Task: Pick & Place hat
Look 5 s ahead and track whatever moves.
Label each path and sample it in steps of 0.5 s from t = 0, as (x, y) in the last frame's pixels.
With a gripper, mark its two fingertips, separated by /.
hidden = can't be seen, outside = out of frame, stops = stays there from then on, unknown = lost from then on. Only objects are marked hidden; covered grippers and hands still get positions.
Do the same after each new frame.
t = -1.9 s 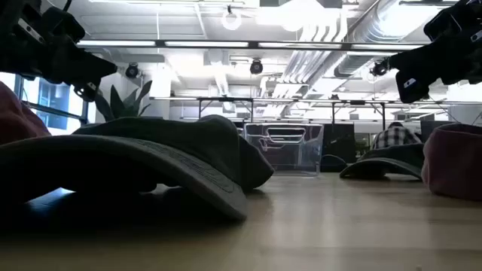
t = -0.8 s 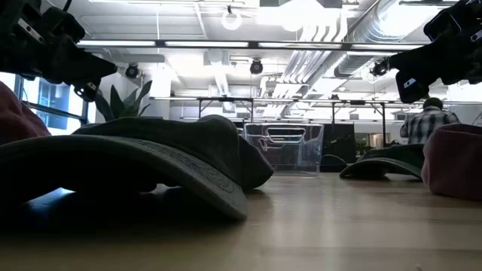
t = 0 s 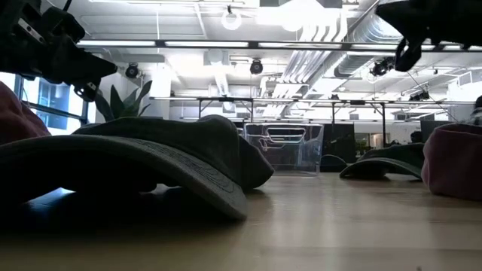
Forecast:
dark green baseball cap: (136, 166) (136, 166) (136, 166) (137, 167) (166, 120) (196, 79) (216, 63) (231, 65) (242, 79) (230, 41) (218, 4)
robot's left gripper: (114, 74)/(114, 73) (115, 70)/(115, 70) (115, 69)/(115, 69) (116, 68)/(116, 68) outside outside outside outside (228, 6)/outside outside outside
robot's right gripper: (365, 23)/(365, 23) (287, 13)/(287, 13) (212, 102)/(224, 119) (195, 156)/(210, 172) (192, 85)/(193, 90) outside outside outside outside outside outside

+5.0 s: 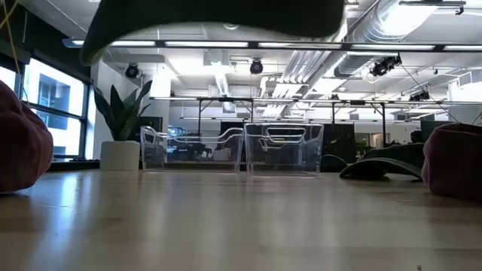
dark green baseball cap: (218, 4) (224, 9) (185, 7) hidden (105, 19) (147, 50) (167, 93) (171, 105) (162, 111) (217, 87) (151, 98)
robot's right gripper: outside outside outside outside outside outside outside (216, 5)/(216, 6) outside outside outside

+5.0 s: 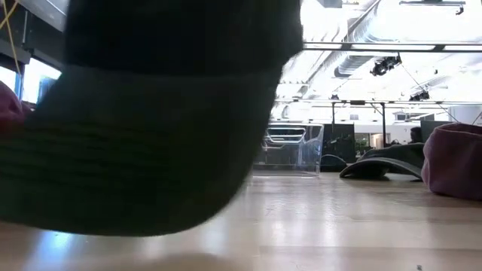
dark green baseball cap: (151, 98) (152, 89) (153, 80) (154, 72) (154, 56) (154, 41) (154, 26) (154, 26) (148, 7) (185, 4) hidden
robot's right gripper: outside outside outside outside outside outside outside outside outside/(250, 20) outside outside

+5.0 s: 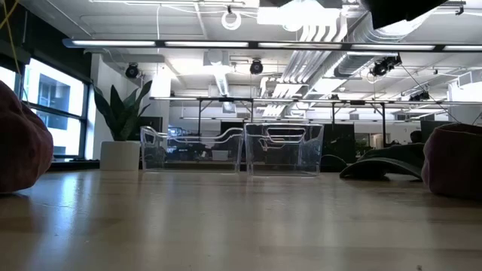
dark green baseball cap: hidden (200, 8) (212, 15) (236, 18) (260, 21) (281, 33) (297, 61) (304, 84) (295, 101) (283, 120) (283, 131)
robot's left gripper: outside outside outside outside outside (168, 55)/(147, 47) (175, 52)/(156, 44) (190, 42)/(178, 33) (191, 47)/(184, 36) (193, 47)/(188, 37) (193, 47)/(188, 37)
robot's right gripper: outside outside outside outside outside (262, 11)/(262, 12) (273, 45)/(273, 46) (275, 76)/(275, 76) (276, 80)/(276, 81) (268, 95)/(268, 96) (269, 105)/(269, 105)

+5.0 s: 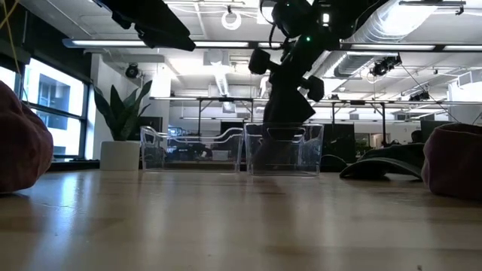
maroon baseball cap: (461, 161) (461, 161) (461, 161) (461, 161) (461, 161) (461, 161) (461, 161) (462, 161) (457, 157) (418, 135) hidden
robot's left gripper: (193, 47)/(188, 37) (192, 47)/(186, 35) (192, 47)/(186, 35) (190, 50)/(185, 37) (204, 62)/(202, 50) (212, 69)/(209, 56) (211, 72)/(207, 61) (211, 73)/(208, 63) (210, 74)/(208, 62) (195, 56)/(192, 41) outside
robot's right gripper: (269, 105)/(269, 105) (276, 115)/(284, 117) (281, 97)/(296, 100) (317, 83)/(330, 85) (362, 76)/(370, 93) outside outside outside outside (356, 115)/(357, 120) outside

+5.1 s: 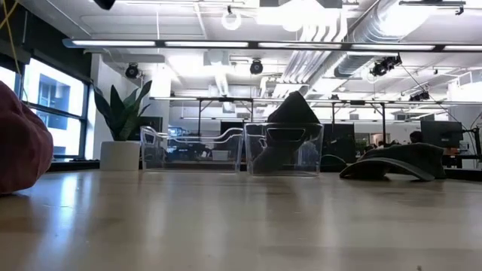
maroon baseball cap: hidden hidden hidden (230, 1) (221, 22) (239, 39) (243, 33) (243, 35) (241, 40) (238, 39) (235, 36)
robot's left gripper: outside outside outside outside outside (214, 11)/(214, 10) (214, 4)/(214, 3) (215, 4)/(215, 4) (216, 7)/(216, 7) (214, 12)/(214, 12) (197, 8)/(197, 7)
robot's right gripper: outside outside outside outside (303, 31)/(300, 46) (350, 15)/(346, 34) outside (267, 8)/(274, 19) (252, 51)/(258, 55) (260, 53)/(260, 53) outside

